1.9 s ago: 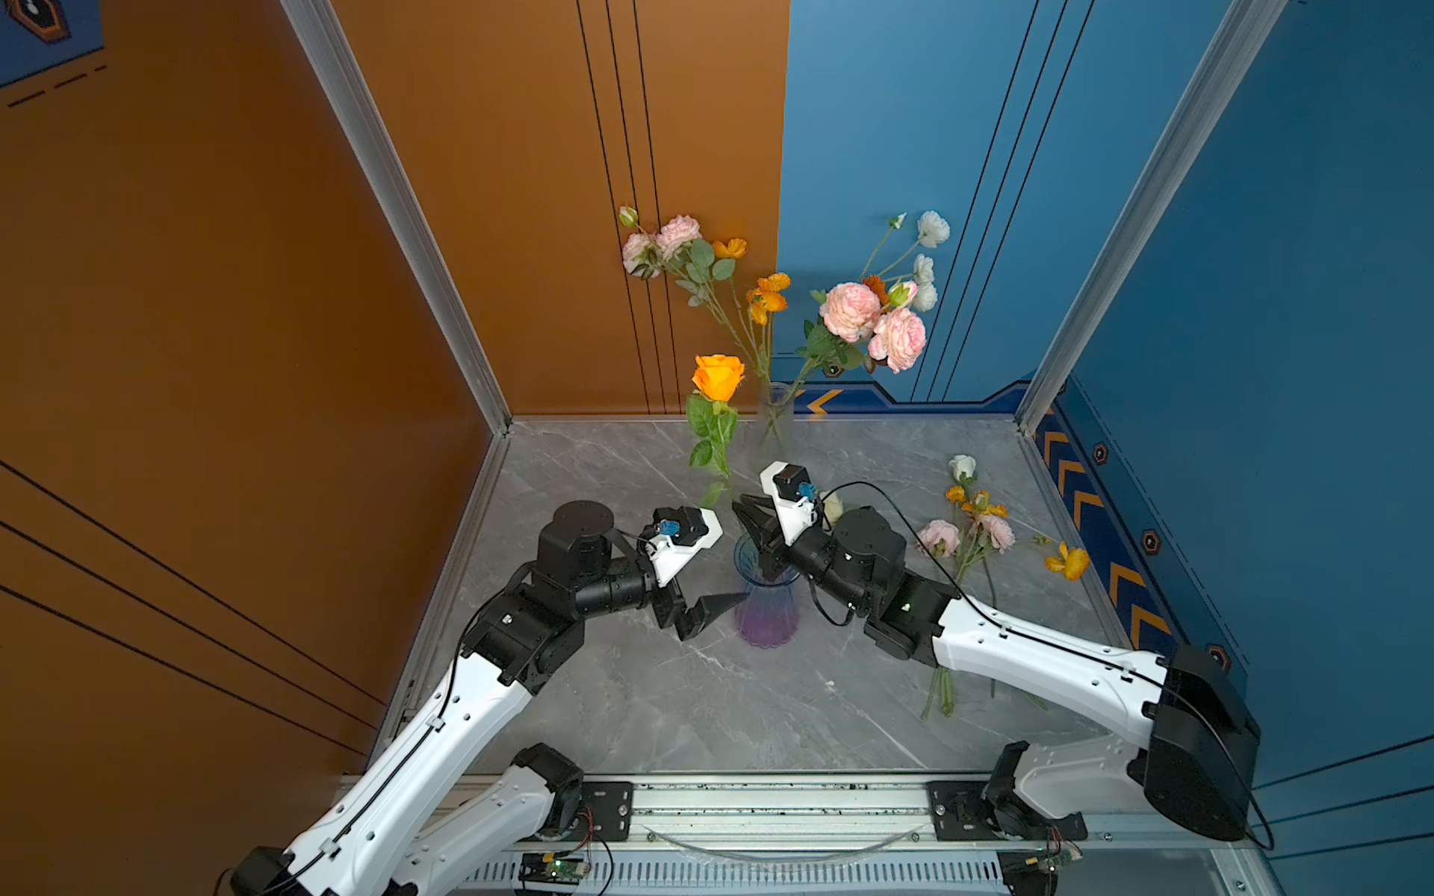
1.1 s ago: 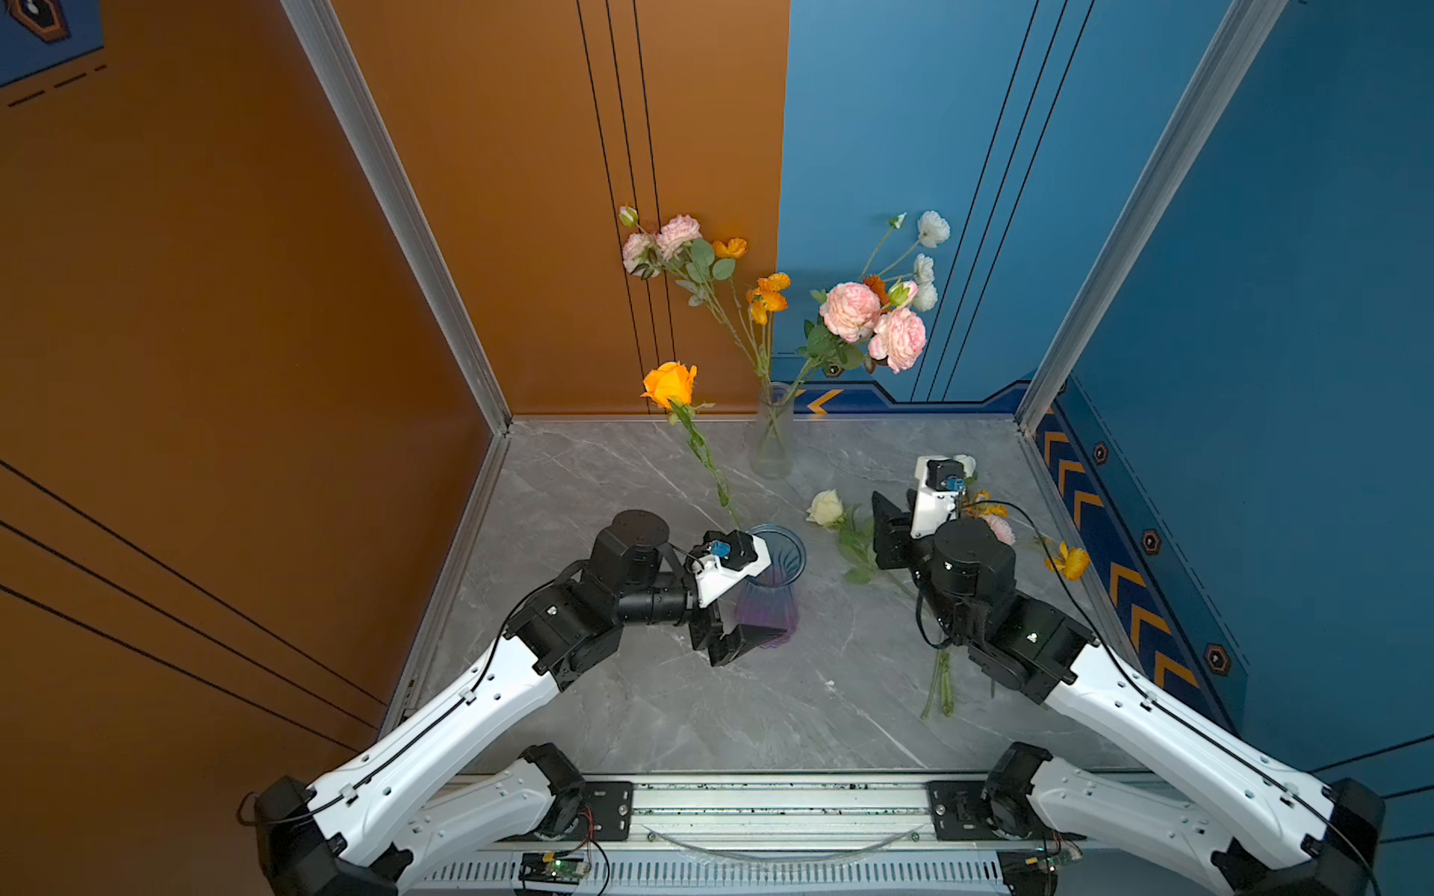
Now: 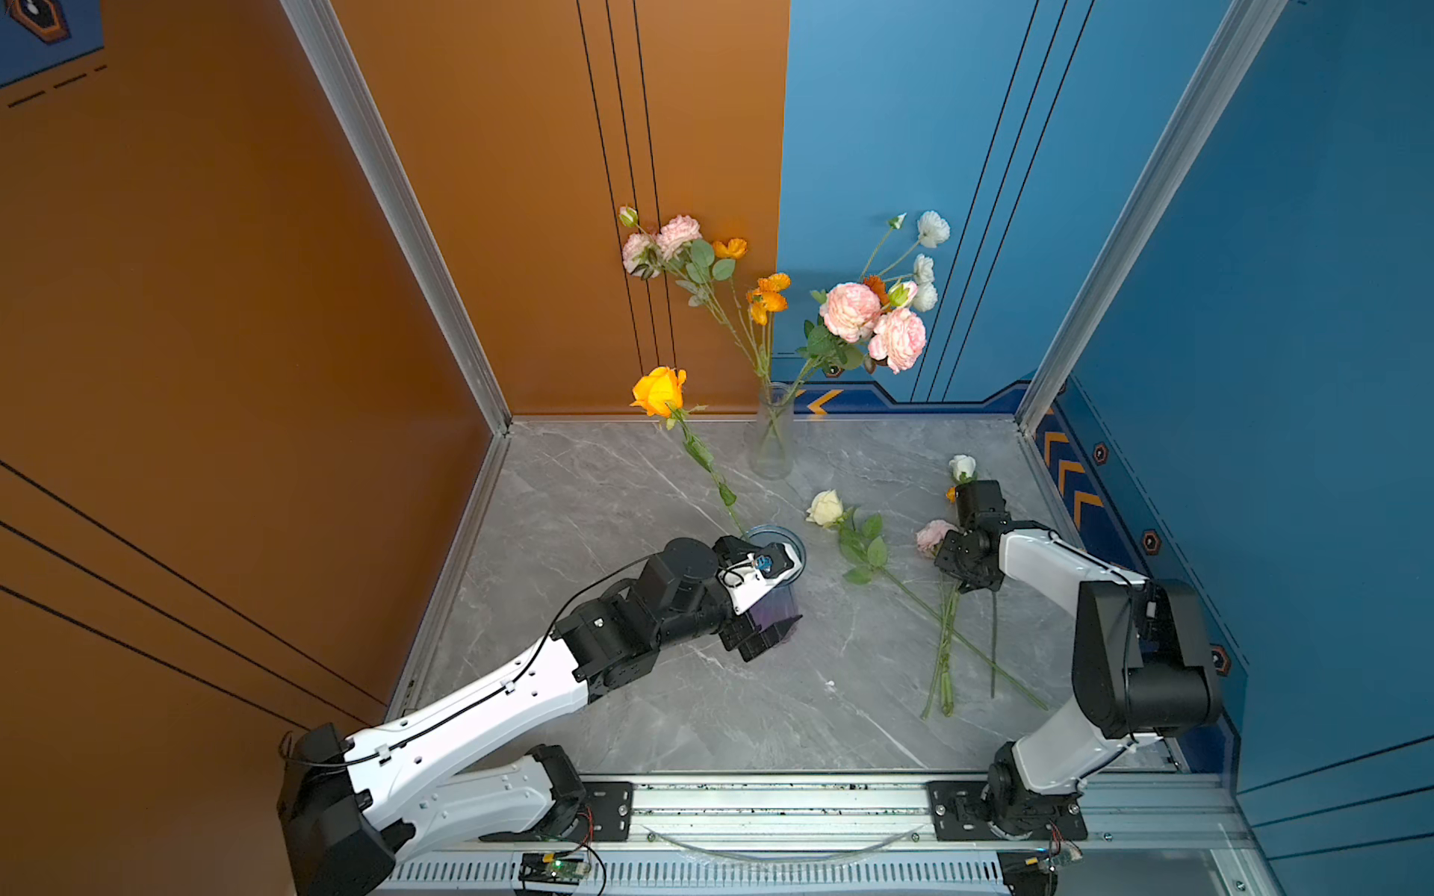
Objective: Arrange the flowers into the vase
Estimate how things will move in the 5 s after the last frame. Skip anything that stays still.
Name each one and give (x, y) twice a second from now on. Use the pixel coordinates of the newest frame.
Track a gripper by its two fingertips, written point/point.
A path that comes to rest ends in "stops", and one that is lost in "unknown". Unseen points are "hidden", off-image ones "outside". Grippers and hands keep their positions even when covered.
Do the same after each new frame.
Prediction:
pink peony stem: (959, 589) (955, 587) (956, 583) (966, 555) (977, 519) (978, 477) (955, 418) (893, 408) (828, 468) (823, 483) (808, 490)
robot's left gripper: (765, 554)/(798, 617) (765, 554)/(798, 617) (765, 554)/(798, 617) (764, 552)/(797, 616) (760, 549)/(793, 615) (734, 536)/(769, 606) (713, 543)/(747, 615) stops
robot's right gripper: (954, 565)/(967, 571) (954, 569)/(959, 571) (956, 563)/(958, 564) (970, 541)/(972, 542) (987, 507)/(989, 508) (972, 478)/(975, 478) (938, 413)/(940, 413) (870, 412)/(872, 412) (815, 476)/(818, 476) (807, 493)/(809, 493) (793, 504)/(797, 504)

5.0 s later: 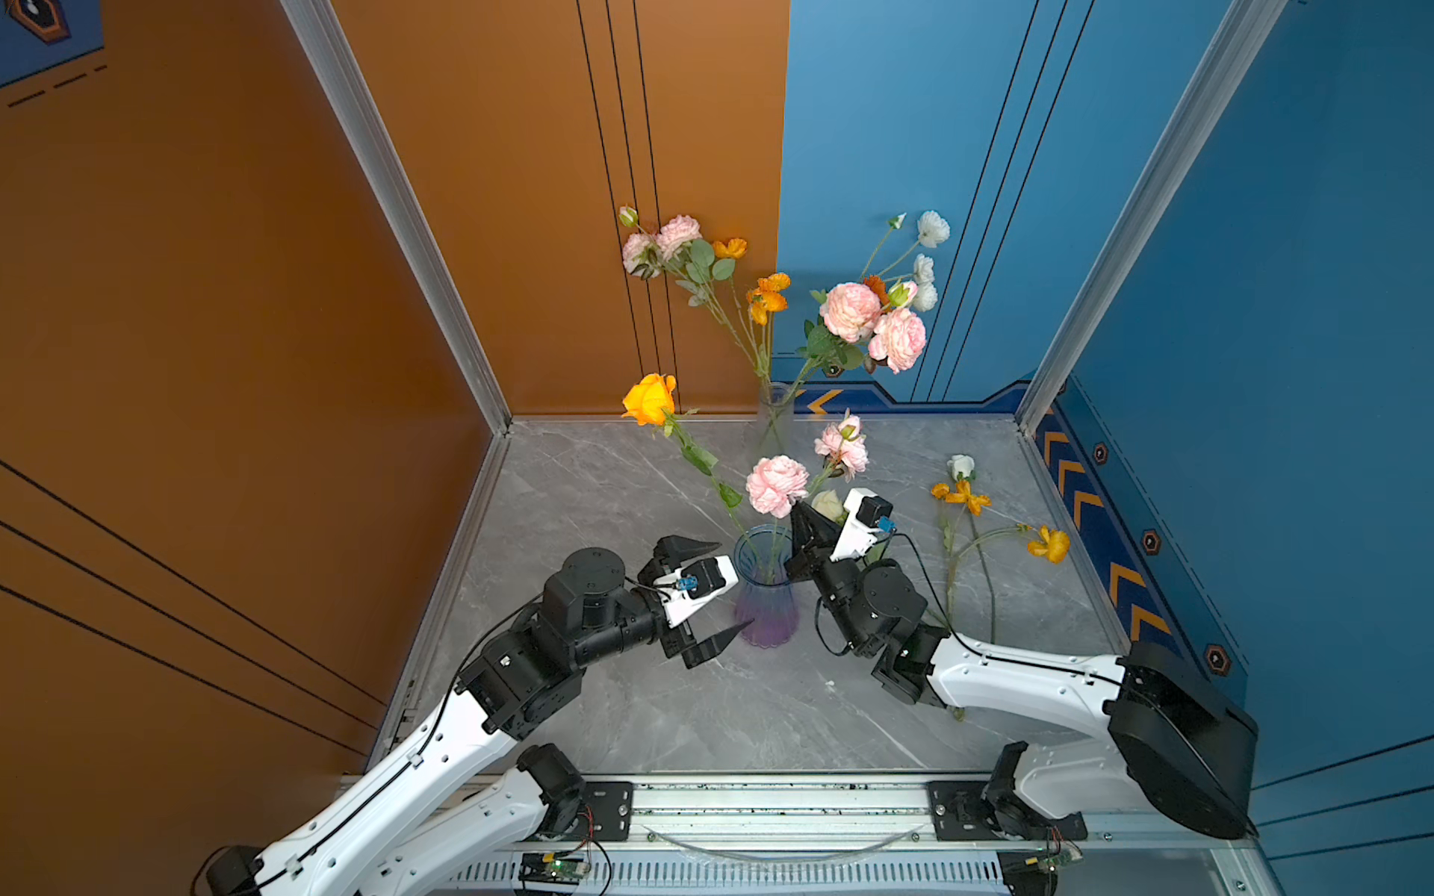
orange poppy stem: (981, 569) (981, 569) (981, 569) (981, 569) (981, 569) (981, 569) (981, 570) (978, 567) (994, 510) (1017, 439) (913, 396)
robot's left gripper: (719, 547)/(750, 618) (720, 547)/(750, 619) (721, 549)/(751, 620) (729, 553)/(757, 623) (760, 578)/(780, 652) (776, 593)/(793, 668) (774, 590)/(792, 665) (773, 590)/(791, 664) (752, 569)/(775, 644) (720, 544)/(752, 617) (706, 536)/(742, 608)
robot's right gripper: (793, 505)/(797, 504) (785, 510)/(806, 509) (799, 518)/(834, 517) (877, 546)/(916, 552) (950, 578)/(982, 596) (943, 588)/(965, 599) (939, 585)/(953, 592) (942, 584)/(946, 586) (968, 530)/(972, 532) (964, 497)/(968, 498) (871, 473)/(875, 471)

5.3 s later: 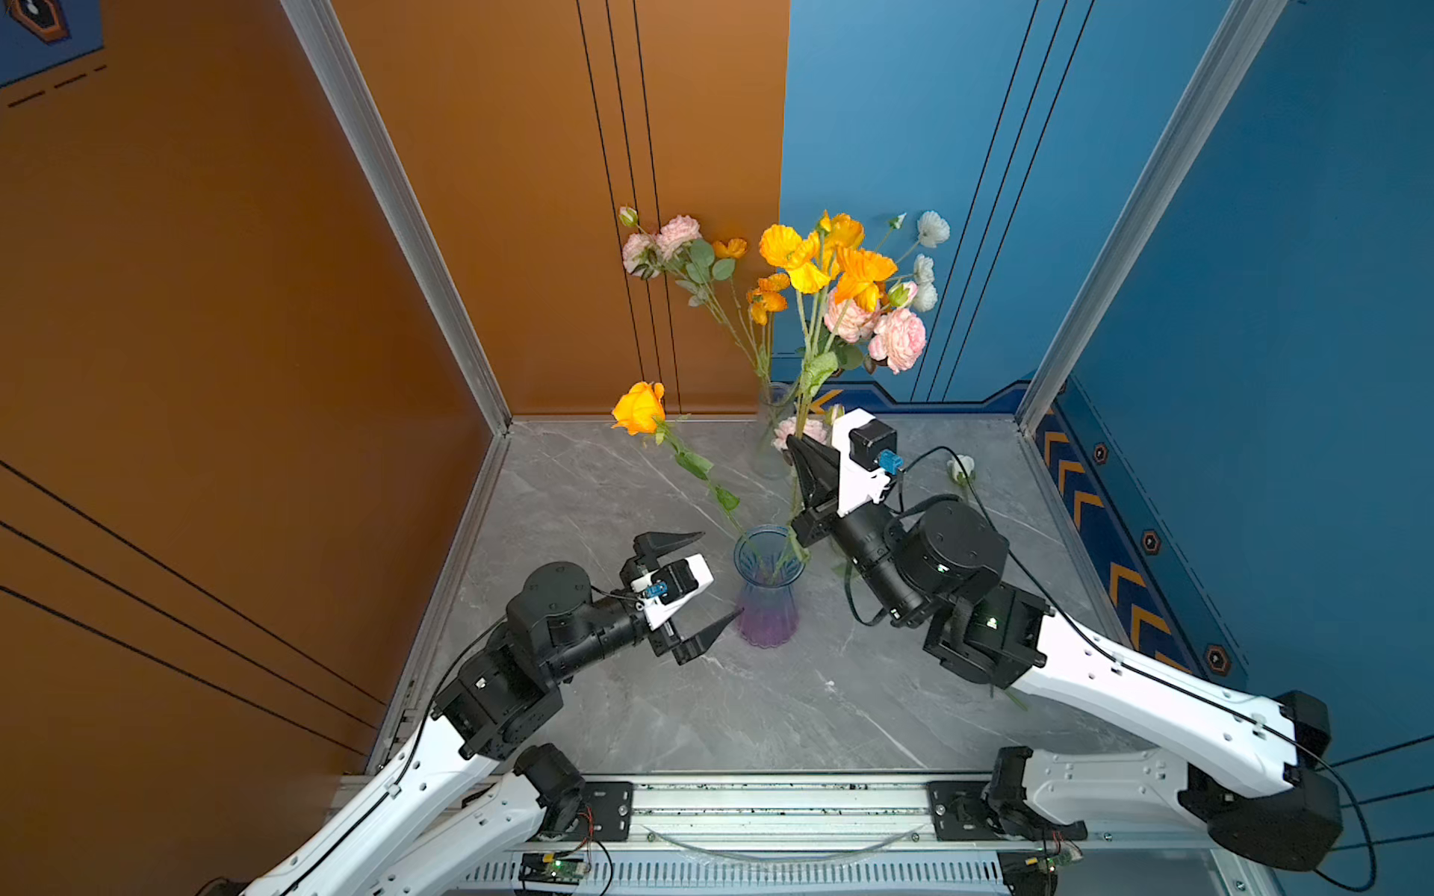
orange poppy stem: (822, 354) (775, 385) (765, 415) (761, 439) (752, 459) (715, 472) stops
robot's left gripper: (705, 536)/(741, 607) (709, 538)/(744, 610) (712, 539)/(746, 611) (714, 541)/(746, 613) (715, 541)/(747, 614) (715, 541)/(747, 614) (720, 545)/(750, 618) (748, 565)/(771, 638) (766, 588)/(785, 661) stops
robot's right gripper: (790, 438)/(795, 436) (755, 453)/(759, 452) (754, 485)/(758, 484) (749, 507)/(752, 505) (751, 517)/(760, 513) (748, 519)/(764, 513) (788, 518)/(820, 507) (903, 524)/(943, 525) (897, 591)/(928, 594) (875, 585)/(900, 582) (880, 584)/(902, 581)

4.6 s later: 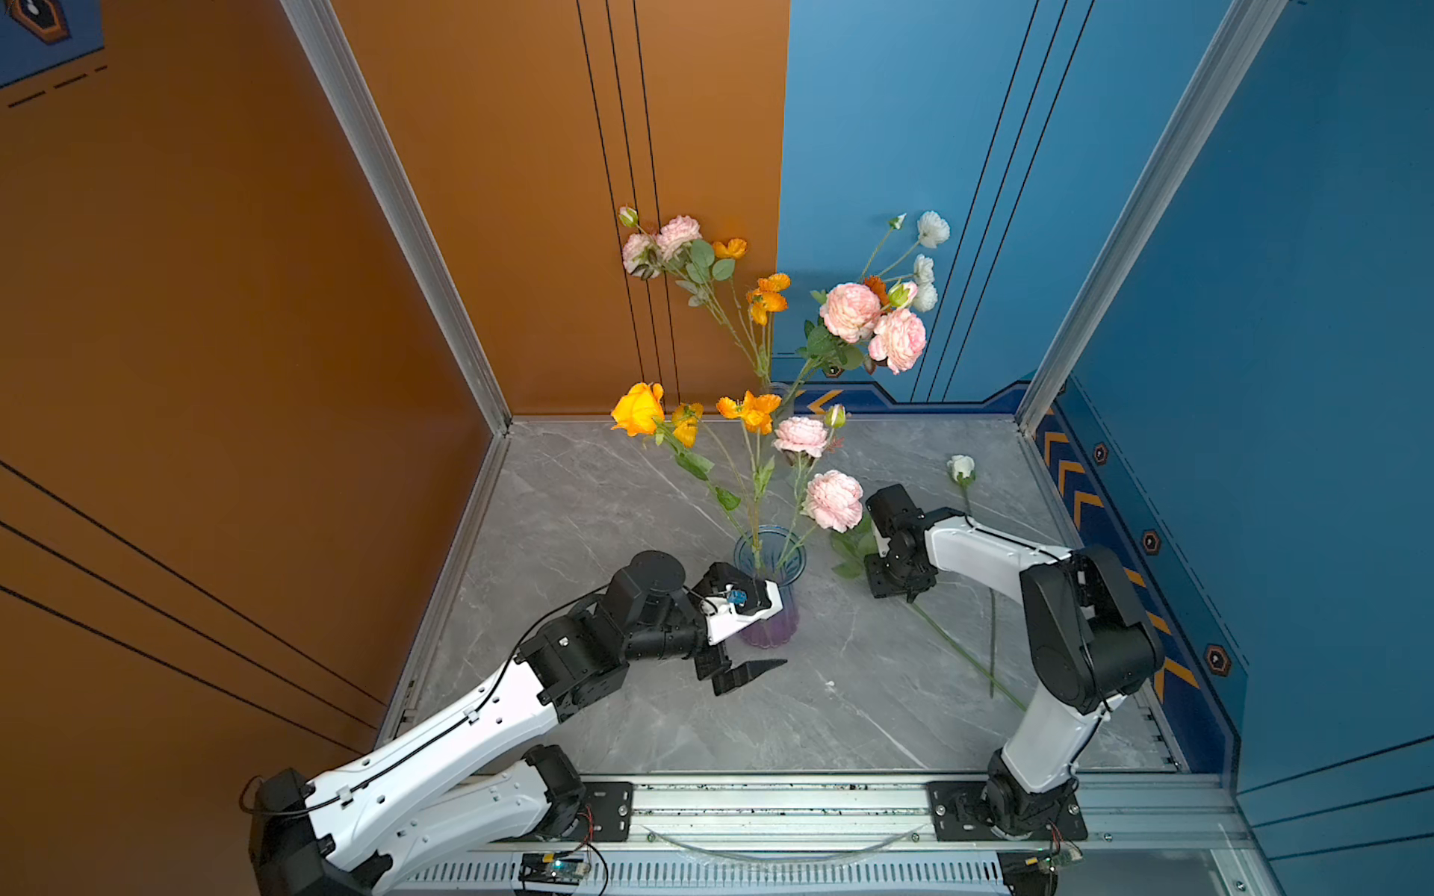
cream rose with leaves: (892, 582) (892, 582) (890, 582) (931, 564) (959, 468) (954, 374) (837, 365) (748, 372) (710, 475) (701, 482) (716, 483)
robot's left gripper: (765, 588)/(783, 661) (765, 588)/(783, 661) (764, 589)/(782, 662) (762, 589)/(780, 662) (746, 581)/(766, 656) (712, 579)/(739, 655) stops
robot's right gripper: (875, 588)/(900, 585) (881, 585)/(900, 582) (884, 586)/(886, 585) (918, 568)/(921, 569) (963, 493)/(965, 493) (884, 454)/(887, 452) (782, 430)/(784, 428) (748, 454)/(751, 452) (729, 532)/(731, 529) (726, 539)/(727, 537) (723, 554)/(736, 534)

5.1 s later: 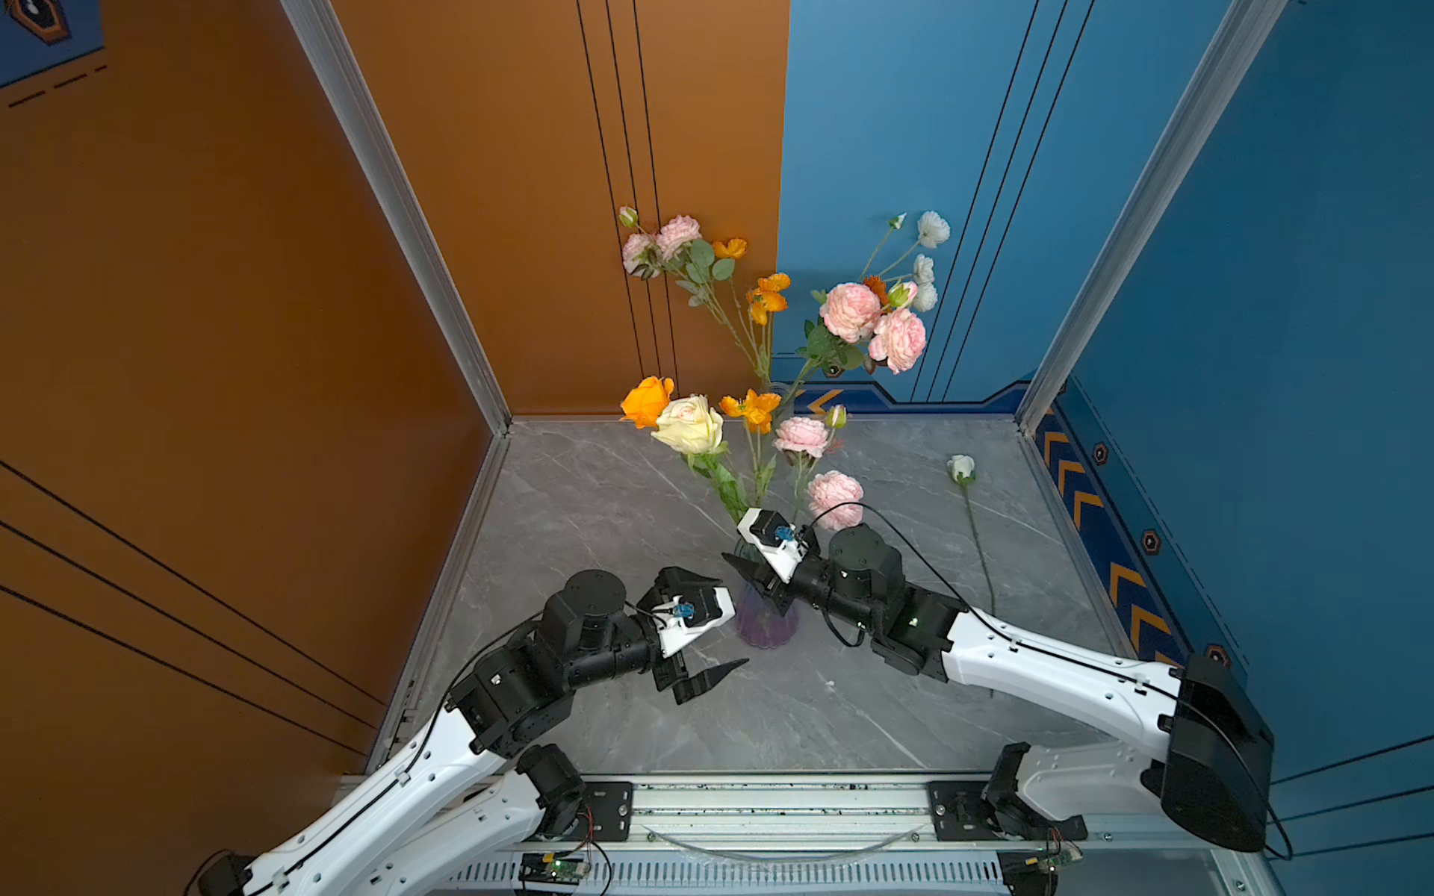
white rose with thin stem: (981, 556) (981, 556) (981, 556) (981, 556) (981, 556) (979, 557) (972, 559) (950, 564) (950, 500) (946, 410) (882, 371)
robot's left gripper: (720, 584)/(744, 658) (727, 588)/(749, 663) (807, 598)/(813, 685) (840, 625)/(842, 704) (844, 613)/(851, 693) (844, 607)/(853, 687) (844, 607)/(853, 687) (842, 609)/(851, 689) (777, 577)/(801, 660) (685, 566)/(725, 636) (688, 563)/(727, 630)
robot's right gripper: (724, 555)/(739, 532) (747, 566)/(777, 524) (907, 514)/(961, 507) (991, 558)/(1016, 567) (974, 541)/(992, 545) (970, 533)/(986, 538) (966, 529)/(971, 530) (950, 537)/(952, 537) (958, 480)/(960, 481) (941, 415)/(943, 416) (853, 392)/(856, 392)

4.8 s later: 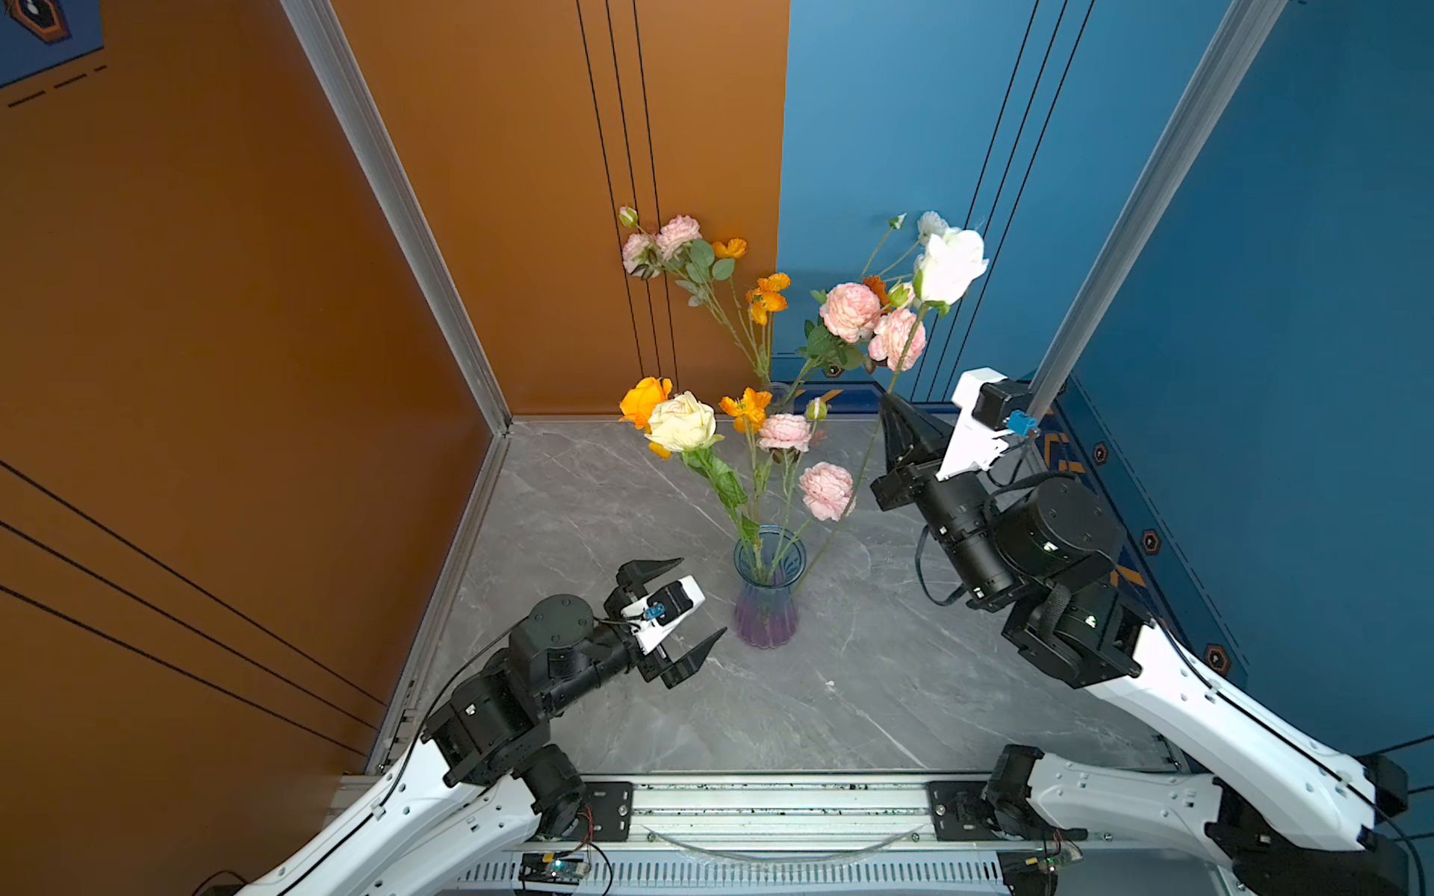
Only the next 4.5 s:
orange poppy stem: (728, 470) (728, 470) (736, 471) (761, 477) (767, 480) (757, 474) (701, 477) (709, 474) (719, 472) (728, 471)
white rose with thin stem: (894, 372) (863, 369) (828, 396) (797, 459) (789, 464) (770, 458) (756, 463) (747, 462) (745, 467) (746, 477)
robot's right gripper: (883, 398)/(886, 397) (844, 383)/(847, 382) (816, 423)/(819, 422) (795, 475)/(797, 474) (786, 480)/(788, 479) (775, 475)/(777, 474) (766, 482)/(768, 481) (764, 464)/(766, 463) (756, 509)/(759, 507) (750, 515)/(784, 498)

